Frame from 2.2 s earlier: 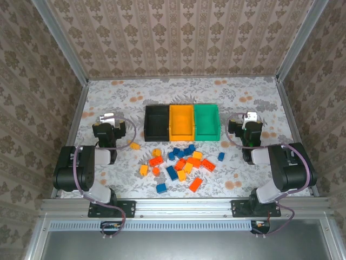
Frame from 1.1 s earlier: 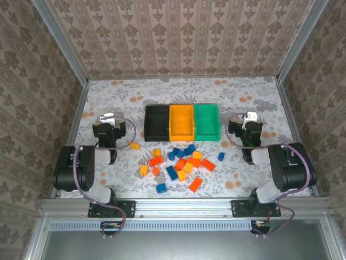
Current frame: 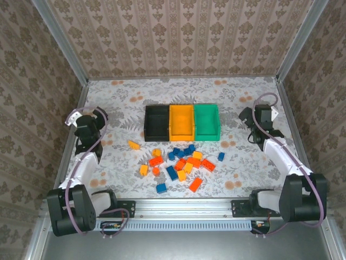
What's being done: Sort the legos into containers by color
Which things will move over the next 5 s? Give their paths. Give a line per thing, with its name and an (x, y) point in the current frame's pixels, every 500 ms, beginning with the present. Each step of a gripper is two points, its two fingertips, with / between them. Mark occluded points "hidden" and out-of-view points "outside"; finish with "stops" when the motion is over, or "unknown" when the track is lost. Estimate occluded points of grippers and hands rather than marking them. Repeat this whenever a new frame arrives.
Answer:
small blue brick: (221, 157) (221, 157) (221, 157) (222, 156) hidden hidden hidden (201, 118) stops
yellow curved brick: (134, 145) (134, 145) (134, 145) (134, 145) (134, 145) (134, 145) (133, 146) (132, 148) (136, 137) hidden hidden
robot's left gripper: (84, 124)/(97, 110) (96, 122)/(105, 108) (104, 125)/(114, 112) (107, 127)/(118, 114) (114, 129)/(127, 118) (116, 138)/(128, 127) (125, 150)/(135, 140) (126, 153)/(131, 147) (131, 141)/(134, 138) (155, 117)/(159, 116) (152, 115)/(164, 112)
robot's right gripper: (246, 113)/(261, 126) (219, 145)/(234, 151) (219, 153)/(230, 156) (219, 156)/(223, 157) (209, 126)/(213, 127) (200, 117)/(211, 119) (204, 118)/(217, 121) (209, 122)/(222, 126) (212, 123)/(225, 127) (214, 126)/(227, 130) (213, 131)/(227, 135)

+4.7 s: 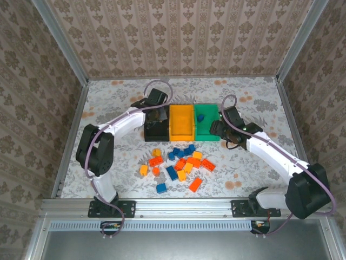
long orange brick: (208, 165) (208, 165) (208, 165) (208, 166) hidden (211, 164) hidden hidden (184, 125) stops
robot's left gripper: (155, 116)/(160, 115) (149, 113)/(166, 109) (144, 122)/(163, 118) (141, 128)/(159, 123) (141, 129)/(159, 124) (140, 131)/(158, 125) (132, 133)/(149, 126) (128, 138)/(145, 131) (128, 138)/(145, 131) (127, 138)/(144, 131) (127, 142)/(144, 134)
robot's right gripper: (215, 128)/(228, 133) (210, 133)/(224, 136) (201, 157)/(217, 156) (201, 167)/(214, 165) (208, 166)/(220, 164) (210, 162)/(216, 161) (192, 131)/(198, 130) (176, 124)/(183, 123) (178, 125)/(193, 123) (188, 171)/(206, 164) (188, 181)/(207, 173)

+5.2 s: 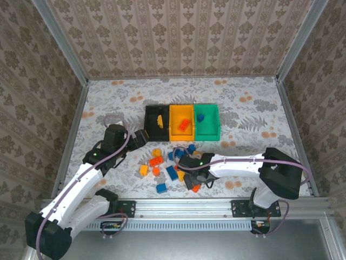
long orange brick: (197, 185) (207, 186) (210, 185) (209, 167) (190, 128) (187, 123) hidden hidden hidden hidden (187, 123)
yellow sloped brick: (144, 170) (144, 170) (144, 170) (144, 170) (144, 170) (144, 170) hidden hidden hidden hidden (154, 130)
robot's left gripper: (127, 142)/(144, 135) (126, 142)/(142, 134) (126, 142)/(143, 135) (126, 142)/(142, 134) (125, 144)/(142, 136) (126, 151)/(142, 144) (135, 167)/(148, 165) (136, 169)/(148, 168) (139, 169)/(145, 169) (145, 142)/(151, 142) (152, 121)/(160, 120)
robot's right gripper: (192, 182)/(210, 175) (204, 183)/(217, 179) (206, 185)/(215, 184) (206, 165)/(212, 165) (183, 120)/(189, 120) (175, 115)/(190, 114) (181, 122)/(197, 122) (184, 124)/(201, 125) (185, 124)/(202, 125) (190, 127)/(207, 129) (197, 132)/(214, 134)

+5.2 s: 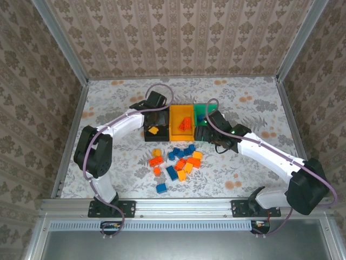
yellow square brick: (197, 155) hidden hidden hidden hidden hidden hidden (156, 126) stops
robot's left gripper: (151, 120)/(163, 119) (148, 114)/(168, 112) (138, 143)/(157, 141) (137, 144)/(155, 141) (137, 145)/(155, 142) (131, 150)/(150, 146) (129, 157)/(147, 153) (133, 160)/(150, 158) (147, 168)/(161, 169) (151, 169)/(160, 170) (157, 164)/(163, 165)
robot's right gripper: (199, 133)/(216, 135) (200, 144)/(216, 145) (192, 156)/(208, 155) (196, 154)/(210, 155) (201, 154)/(212, 155) (192, 142)/(200, 141) (156, 122)/(163, 121) (148, 119)/(162, 117) (171, 121)/(187, 120) (190, 126)/(206, 127) (198, 128)/(214, 129)

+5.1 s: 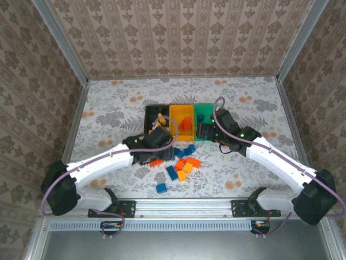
yellow square brick: (188, 167) (188, 167) (188, 167) (188, 167) (190, 169) (198, 173) (201, 174) hidden hidden hidden hidden
robot's left gripper: (163, 151)/(169, 152) (176, 119)/(181, 120) (175, 116)/(189, 118) (159, 128)/(178, 130) (146, 142)/(165, 142) (144, 144)/(163, 143) (142, 145)/(161, 144) (138, 147)/(157, 145) (130, 156)/(149, 153) (132, 160)/(151, 157) (138, 159)/(156, 156)
robot's right gripper: (200, 130)/(216, 132) (208, 135)/(224, 138) (206, 142)/(222, 144) (193, 159)/(206, 158) (183, 162)/(199, 158) (201, 166)/(217, 163) (195, 172)/(211, 168) (198, 173)/(206, 171) (166, 136)/(173, 134) (152, 118)/(161, 116) (151, 118)/(167, 115)

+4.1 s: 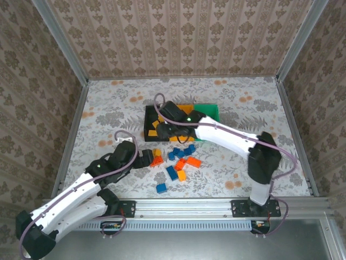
long orange brick: (156, 161) (156, 161) (156, 161) (156, 161) hidden hidden hidden (179, 123) stops
robot's left gripper: (130, 157)/(149, 154) (133, 160)/(152, 157) (139, 158)/(157, 156) (146, 159)/(163, 158) (148, 161)/(160, 160) (151, 155)/(163, 155) (172, 117)/(184, 118) (175, 112)/(190, 113) (161, 117)/(180, 118) (144, 144)/(162, 142) (139, 146)/(158, 143)
robot's right gripper: (161, 131)/(169, 129) (151, 118)/(162, 116) (153, 117)/(169, 115) (174, 120)/(191, 119) (183, 120)/(201, 119) (191, 124)/(208, 124) (206, 127)/(224, 129) (208, 133)/(226, 135) (194, 153)/(210, 150) (189, 163)/(203, 157) (195, 164)/(201, 161)

